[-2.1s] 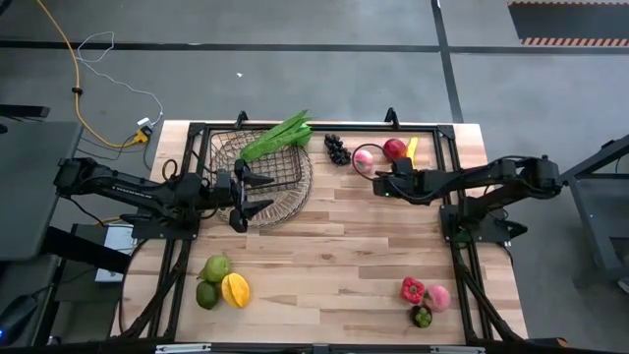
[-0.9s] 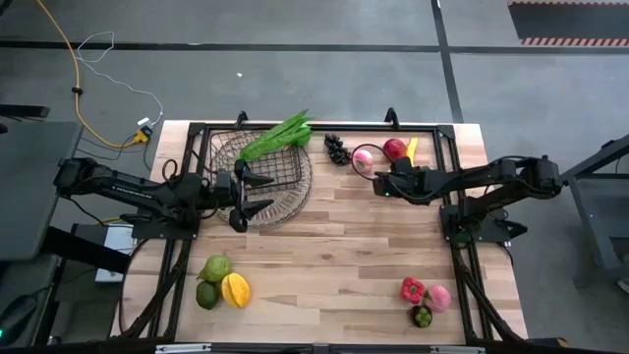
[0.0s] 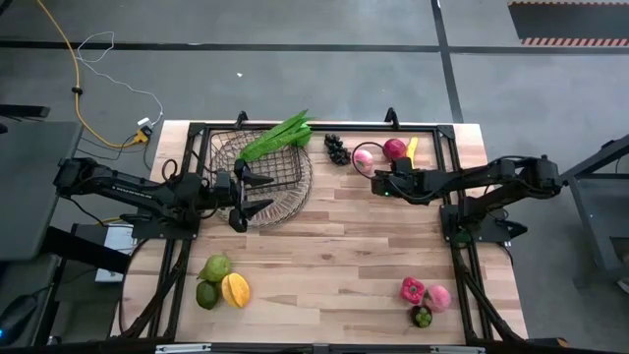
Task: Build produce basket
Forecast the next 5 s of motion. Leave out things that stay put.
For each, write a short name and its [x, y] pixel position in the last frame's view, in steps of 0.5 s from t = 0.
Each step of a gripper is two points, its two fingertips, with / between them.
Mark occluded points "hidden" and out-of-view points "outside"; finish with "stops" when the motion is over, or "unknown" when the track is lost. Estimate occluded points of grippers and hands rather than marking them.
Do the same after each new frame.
yellow lemon: hidden [388, 181] hidden hidden hidden hidden [361, 195] [355, 197] [350, 200] stops
robot's right gripper: [379, 175]/[401, 173] [382, 178]/[404, 178] [380, 181]/[402, 181] [381, 182]/[399, 182] [387, 184]/[398, 183] [383, 183]/[392, 181] [354, 202]/[359, 194] [346, 208]/[348, 199] stops

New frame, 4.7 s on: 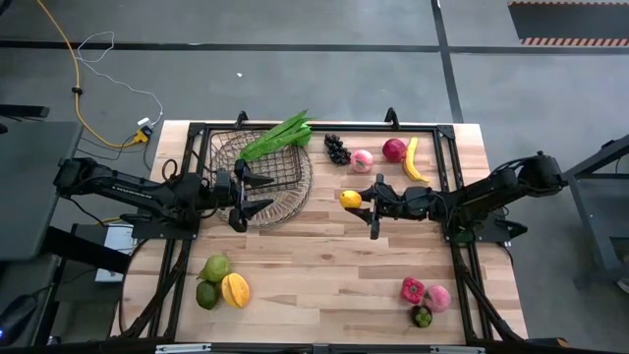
yellow lemon: [350, 200] [350, 200] [350, 200] [350, 200] [350, 200] [350, 200] [348, 199] [328, 194] [299, 182] [287, 167] [286, 160]
robot's left gripper: [274, 181]/[273, 200] [274, 181]/[273, 200] [274, 181]/[273, 201] [272, 180]/[272, 200] [261, 179]/[261, 200] [245, 174]/[244, 194] [240, 174]/[239, 193] stops
robot's right gripper: [345, 207]/[346, 198] [345, 207]/[346, 198] [345, 207]/[346, 198] [345, 207]/[346, 198] [345, 207]/[346, 198] [345, 207]/[346, 198] [344, 207]/[346, 197] [325, 206]/[327, 197] [290, 184]/[294, 175] [284, 173]/[290, 166] [282, 166]/[288, 160]

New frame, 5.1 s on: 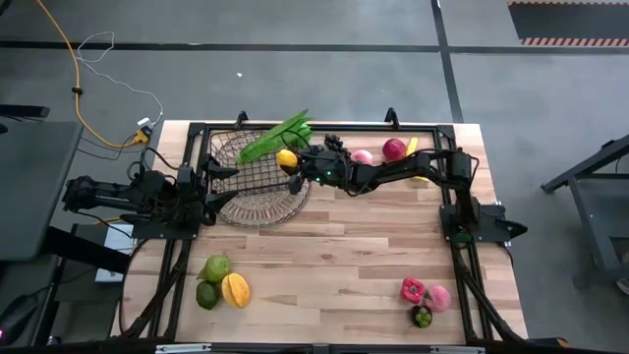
yellow lemon: [286, 158] [284, 165] [269, 162] stops
yellow banana: [413, 161] [413, 161] [413, 161] [413, 161] [413, 161] [413, 161] [413, 161] [413, 161] [422, 157] [391, 155] [364, 155]
robot's left gripper: [239, 172]/[239, 191] [239, 172]/[239, 191] [239, 172]/[239, 191] [239, 172]/[239, 191] [246, 174]/[245, 192] [255, 176]/[255, 195] stops
robot's right gripper: [282, 166]/[288, 160] [280, 172]/[288, 162] [300, 166]/[309, 153] [354, 192]/[360, 179] [365, 176]/[375, 167] [399, 168]/[414, 165] [405, 172]/[419, 169] [405, 173]/[418, 170] [417, 170]/[422, 169] [375, 165]/[380, 162] [361, 177]/[364, 172]

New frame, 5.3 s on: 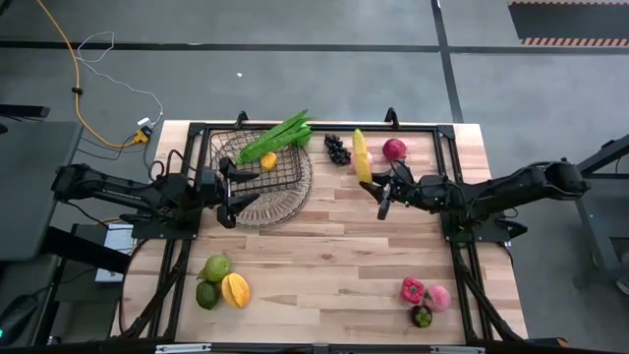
yellow banana: [362, 156] [358, 163] [355, 166] [336, 166] [298, 161] [266, 157] [262, 159] [262, 170] [262, 179] stops
robot's left gripper: [259, 174]/[260, 193] [259, 173]/[261, 192] [258, 172]/[260, 191] [257, 170]/[259, 190] [256, 170]/[257, 190] [248, 175]/[247, 196] [248, 175]/[247, 196] [250, 174]/[250, 195] [252, 176]/[252, 197] [260, 175]/[261, 196] [263, 176]/[263, 195]
robot's right gripper: [360, 181]/[362, 176] [358, 188]/[360, 182] [357, 191]/[358, 185] [352, 194]/[353, 187] [305, 189]/[306, 183] [275, 177]/[276, 170] [277, 177]/[278, 168] [283, 181]/[285, 166] [337, 192]/[341, 177] [359, 194]/[363, 179] [359, 194]/[363, 179]

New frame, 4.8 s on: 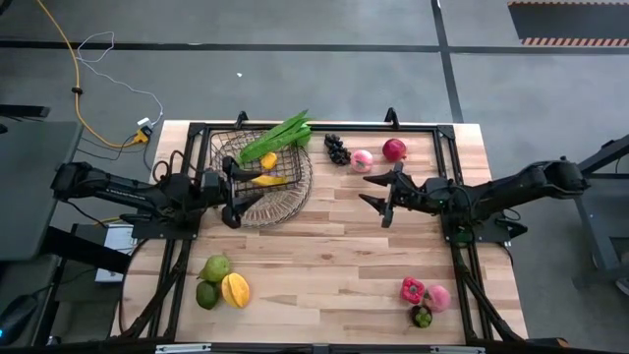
robot's left gripper: [262, 175]/[264, 194] [263, 176]/[263, 196] [262, 173]/[264, 193] [262, 173]/[264, 193] [263, 174]/[264, 194] [264, 180]/[264, 199] [264, 183]/[264, 197] [263, 184]/[263, 195] [259, 187]/[259, 188] stops
robot's right gripper: [359, 194]/[363, 179] [359, 193]/[363, 178] [360, 191]/[365, 177] [364, 176]/[373, 165] [365, 174]/[374, 163] [364, 175]/[373, 164] [362, 177]/[377, 160] [362, 177]/[377, 160] [361, 180]/[375, 162] [352, 177]/[367, 162] [348, 166]/[365, 152]

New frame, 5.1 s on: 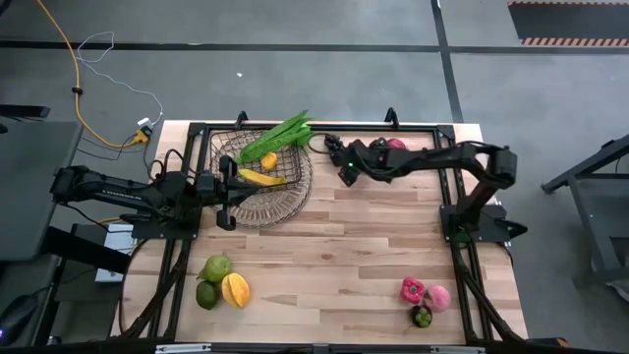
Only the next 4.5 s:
pink peach: hidden hidden hidden hidden [350, 190] [349, 191] [347, 190] [326, 179] [293, 168] [285, 161]
robot's right gripper: [348, 164]/[366, 151] [354, 163]/[373, 154] [358, 165]/[376, 157] [362, 170]/[376, 159] [343, 198]/[349, 182] [343, 201]/[346, 182] [343, 201]/[346, 183] [323, 190]/[328, 172] [281, 172]/[286, 154] [280, 170]/[286, 152]

